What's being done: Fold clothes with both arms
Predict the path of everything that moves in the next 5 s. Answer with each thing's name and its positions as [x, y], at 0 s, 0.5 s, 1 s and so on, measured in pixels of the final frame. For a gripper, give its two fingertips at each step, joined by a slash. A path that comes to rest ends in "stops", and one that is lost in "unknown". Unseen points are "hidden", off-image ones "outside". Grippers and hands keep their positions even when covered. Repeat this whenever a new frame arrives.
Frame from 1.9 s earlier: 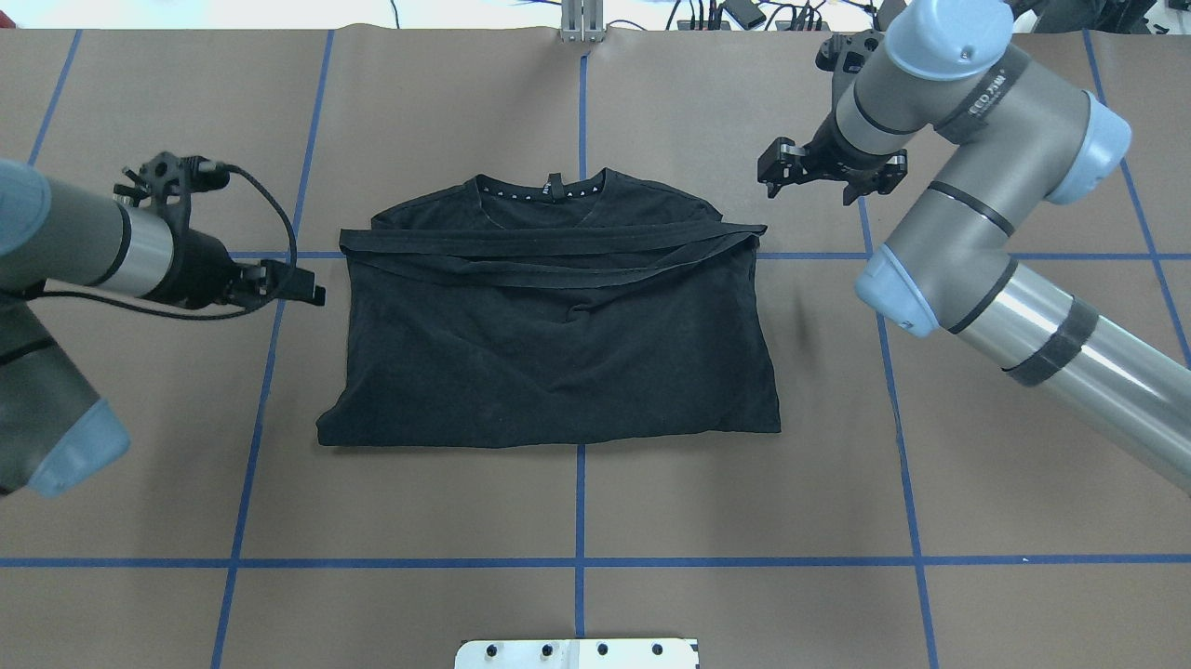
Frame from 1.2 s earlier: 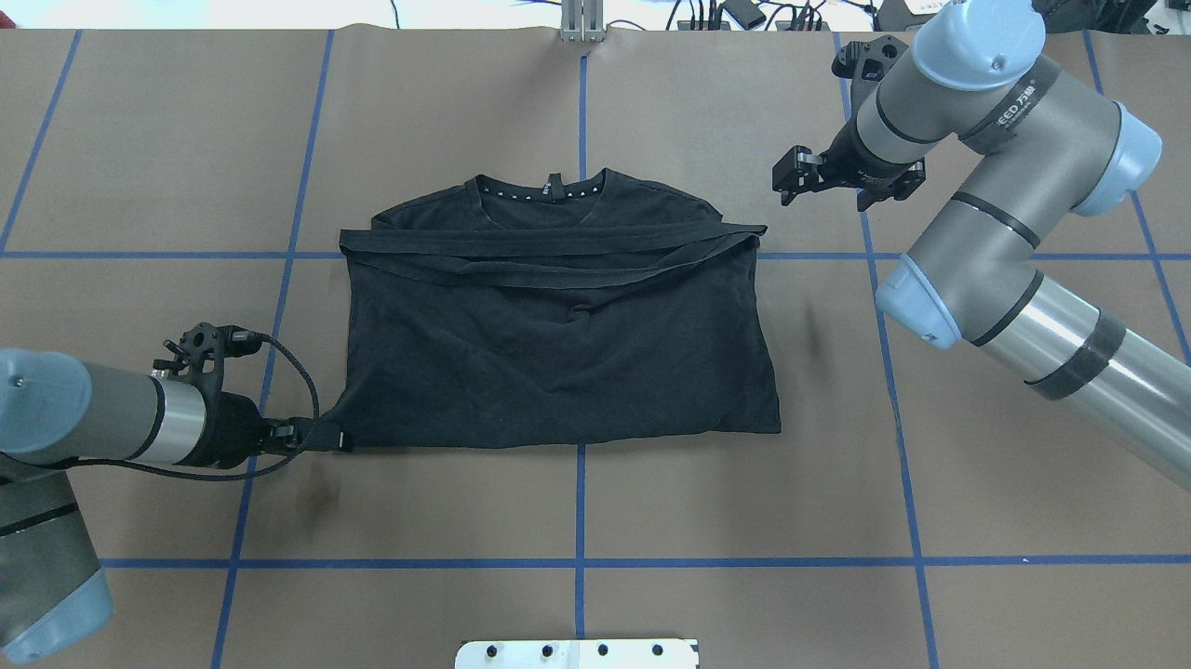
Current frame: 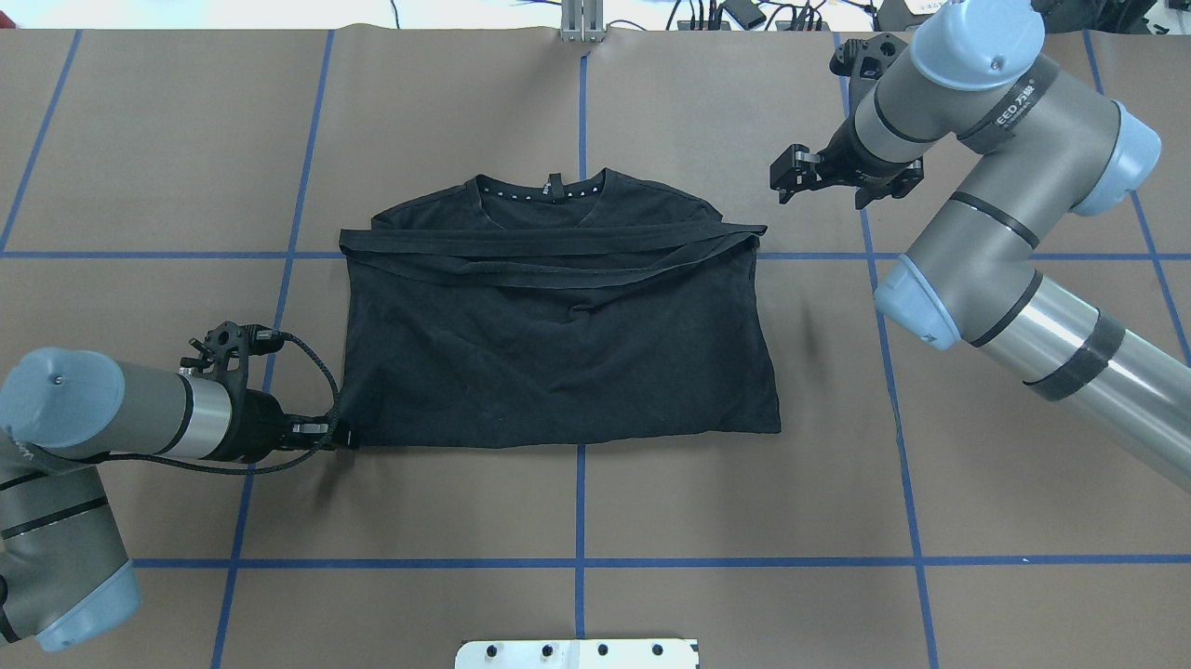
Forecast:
black T-shirt: [556, 320] [554, 312] [550, 294] [545, 276] [516, 247] [486, 218] [478, 210] stops
robot's left gripper: [336, 441]/[361, 440] [339, 423]/[341, 423] [315, 360]/[317, 359] [333, 228]/[335, 228] [323, 121]/[325, 121] [296, 69]/[307, 73] [251, 53]/[299, 75] [232, 77]/[286, 98] [232, 84]/[287, 103] stops
robot's right gripper: [783, 198]/[853, 203] [782, 198]/[852, 203] [782, 198]/[852, 203] [783, 198]/[852, 204] [782, 198]/[852, 203] [779, 200]/[848, 204] [736, 195]/[804, 201] [666, 189]/[730, 205] [614, 227]/[673, 253] [600, 262]/[656, 288] [597, 273]/[648, 296]

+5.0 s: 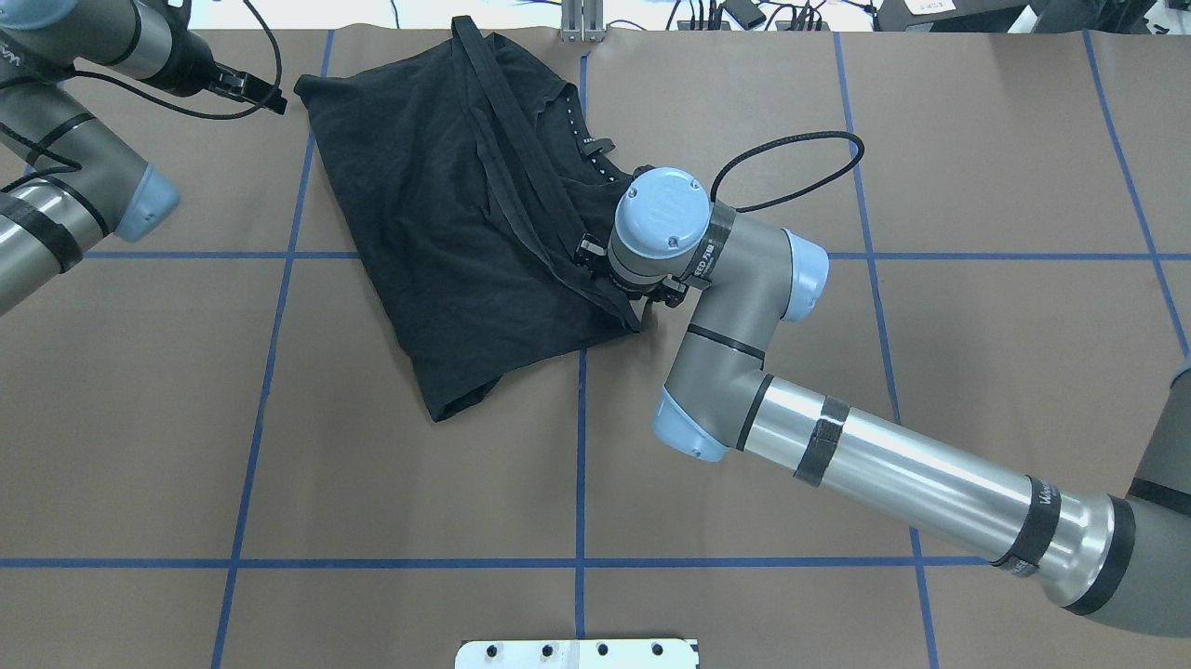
black T-shirt: [478, 210] [478, 210] [480, 214] [502, 276] [520, 323] stops
robot's left gripper: [229, 90]/[284, 108] [228, 92]/[283, 110] [234, 97]/[288, 115] [242, 104]/[296, 122] [247, 104]/[301, 122] [250, 102]/[304, 121] [251, 105]/[305, 124] stops
robot's right gripper: [597, 273]/[649, 296] [611, 275]/[625, 282] [615, 279]/[618, 280] [611, 359]/[614, 361] [618, 441]/[622, 442] [621, 414]/[652, 422] [569, 397]/[644, 392] [540, 440]/[600, 419] [558, 453]/[588, 440] [579, 436]/[579, 436] [597, 447]/[598, 447]

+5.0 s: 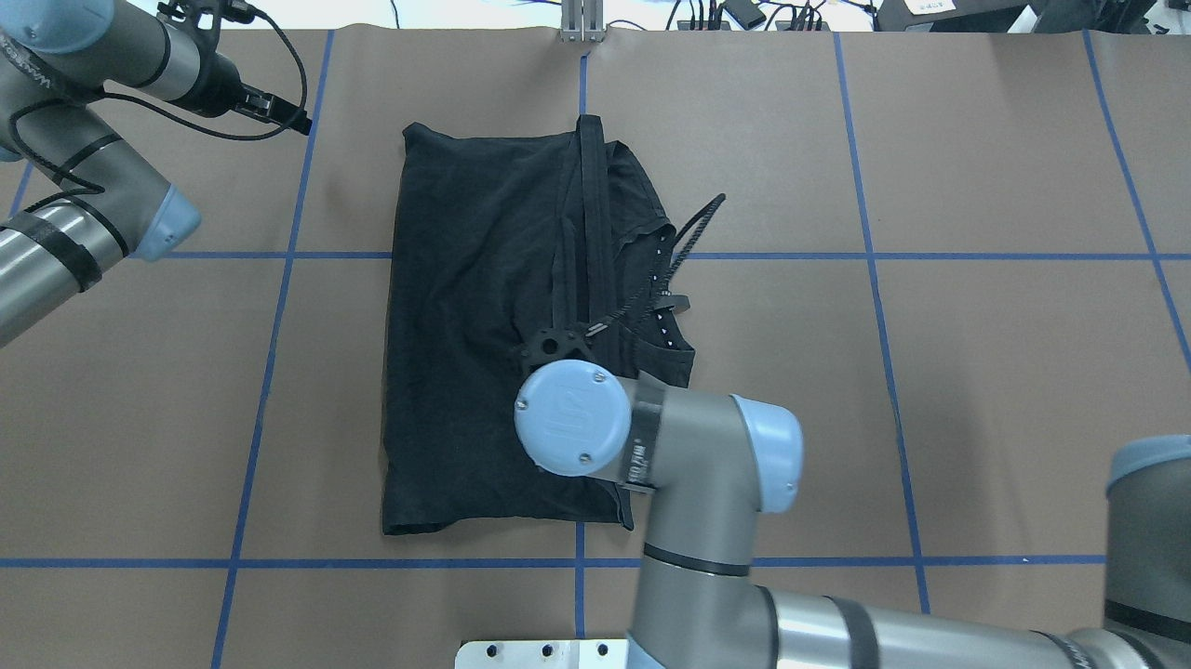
black T-shirt: [525, 329] [548, 354] stops
robot's left gripper: [256, 110]/[309, 129] [257, 110]/[310, 129] [258, 110]/[311, 128] [287, 128]/[341, 138] [336, 225]/[390, 220] [379, 372]/[431, 356] [389, 502]/[436, 472] [396, 522]/[439, 485] [408, 533]/[452, 496] [414, 564]/[461, 534] [416, 556]/[463, 528]
robot's right gripper: [594, 446]/[594, 446] [675, 480]/[675, 480] [663, 478]/[694, 470] [652, 412]/[727, 409] [658, 386]/[729, 411] [663, 382]/[727, 423] [676, 389]/[738, 431] stops

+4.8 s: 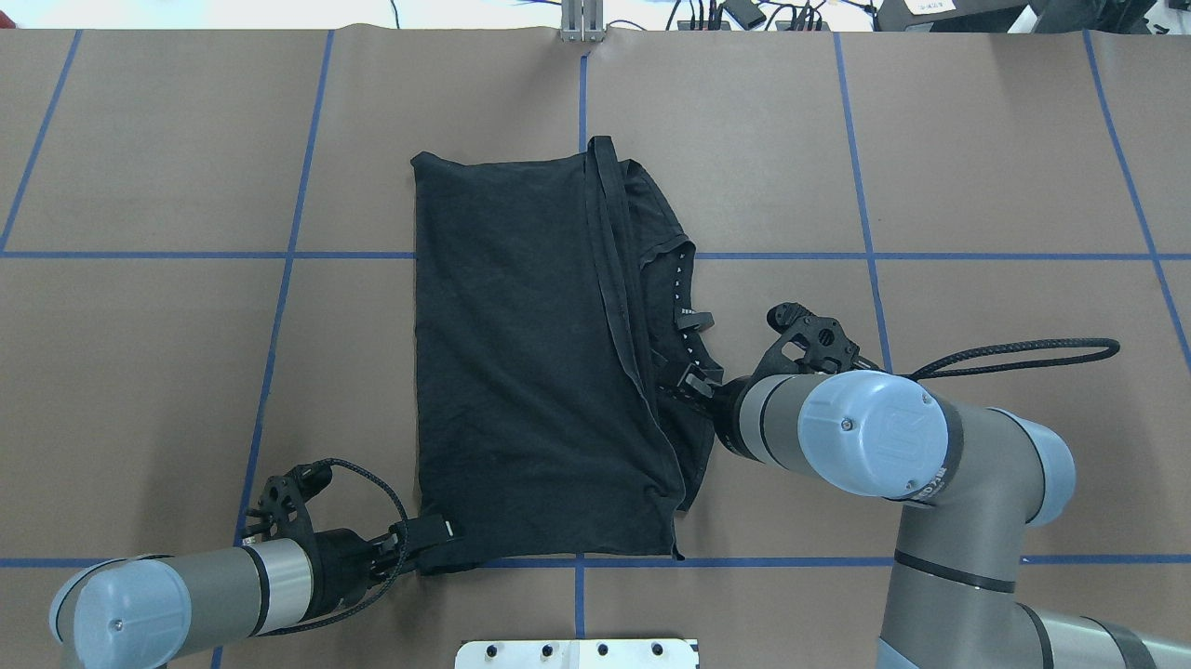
robot's left gripper: [416, 558]/[463, 530] [414, 555]/[462, 527] [418, 556]/[463, 530] [432, 551]/[467, 530] [445, 539]/[459, 531] [451, 534]/[453, 533] stops
robot's right gripper: [673, 389]/[735, 431] [671, 392]/[734, 433] [671, 393]/[734, 434] [671, 395]/[733, 435] [669, 405]/[733, 445] [666, 454]/[730, 488] [651, 466]/[714, 500] [648, 465]/[705, 494] [654, 466]/[705, 490] [656, 466]/[702, 488] [668, 471]/[687, 480]

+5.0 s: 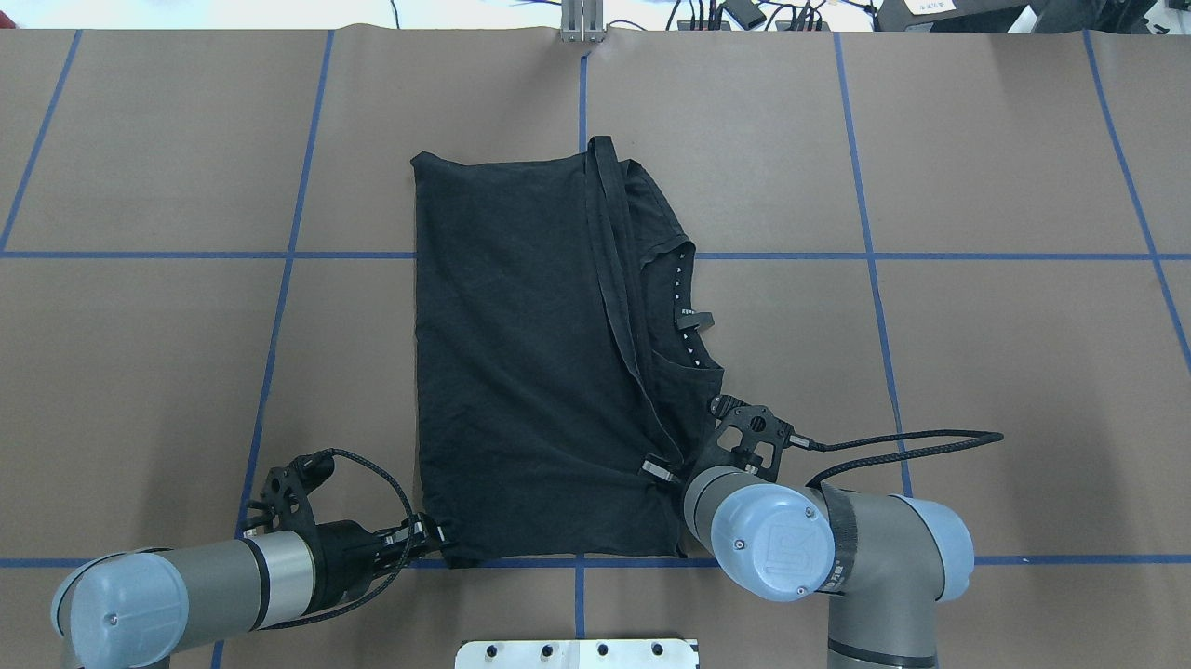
black T-shirt: [553, 361] [553, 372] [553, 383] [562, 380] [570, 378] [579, 375] [584, 363] [582, 350] [581, 337] [577, 325] [578, 312]
robot's left gripper: [454, 534]/[456, 533] [456, 535]/[457, 534] [438, 565]/[440, 564] [407, 599]/[409, 598] [442, 502]/[444, 500] [458, 404]/[460, 403] [458, 337]/[460, 336] [453, 298]/[455, 297] [449, 284]/[451, 283] [444, 270]/[446, 269] [435, 259]/[439, 258]
robot's right gripper: [668, 471]/[687, 480] [673, 473]/[676, 475] [678, 503]/[681, 504] [714, 575]/[718, 576] [682, 477]/[686, 479] [679, 373]/[682, 375] [679, 318]/[682, 320] [669, 282]/[672, 284] [661, 253]/[664, 254] [653, 239]/[656, 240] [663, 232]/[666, 233]

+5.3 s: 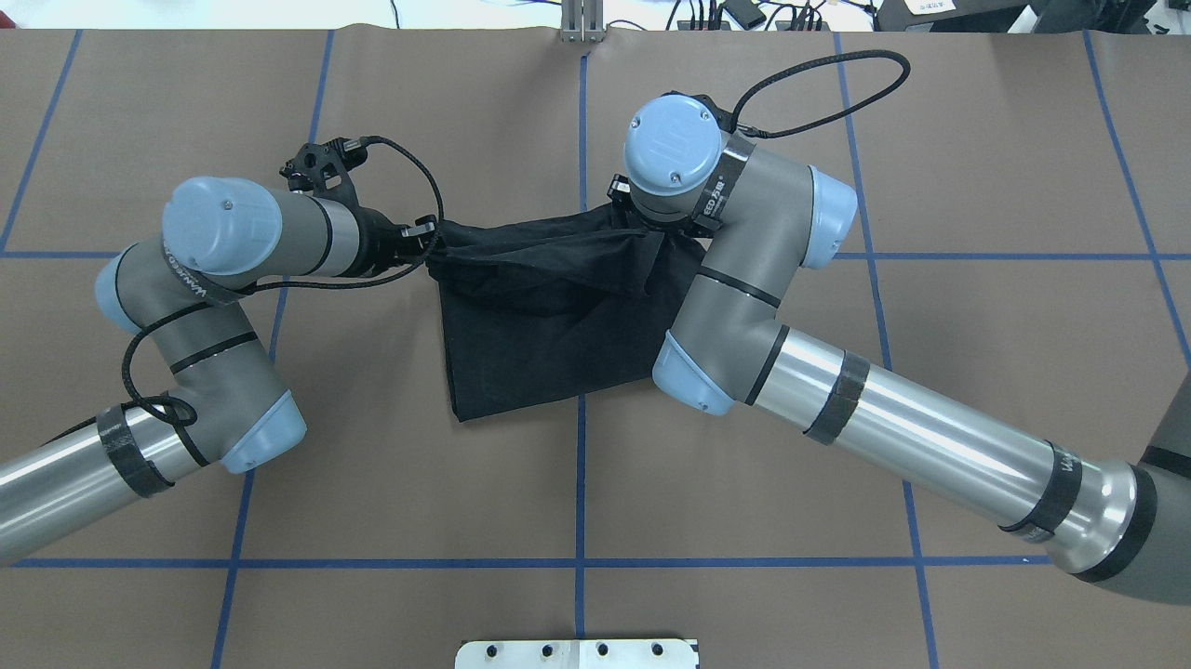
robot's left gripper: [425, 254]/[442, 248] [380, 237]/[438, 221] [363, 228]/[421, 217] [359, 227]/[418, 216] [360, 226]/[418, 215] [355, 229]/[413, 218] [346, 237]/[404, 226] [340, 236]/[399, 226] [272, 205]/[335, 214] [99, 167]/[164, 197] outside
robot's right gripper: [655, 219]/[669, 224] [597, 201]/[658, 227] [550, 326]/[592, 337] [577, 343]/[577, 343] [586, 296]/[586, 296] [585, 220]/[585, 220] [607, 168]/[607, 168] [612, 140]/[612, 140] [696, 163]/[752, 166] [896, 220]/[967, 212] [1101, 256]/[1174, 242]

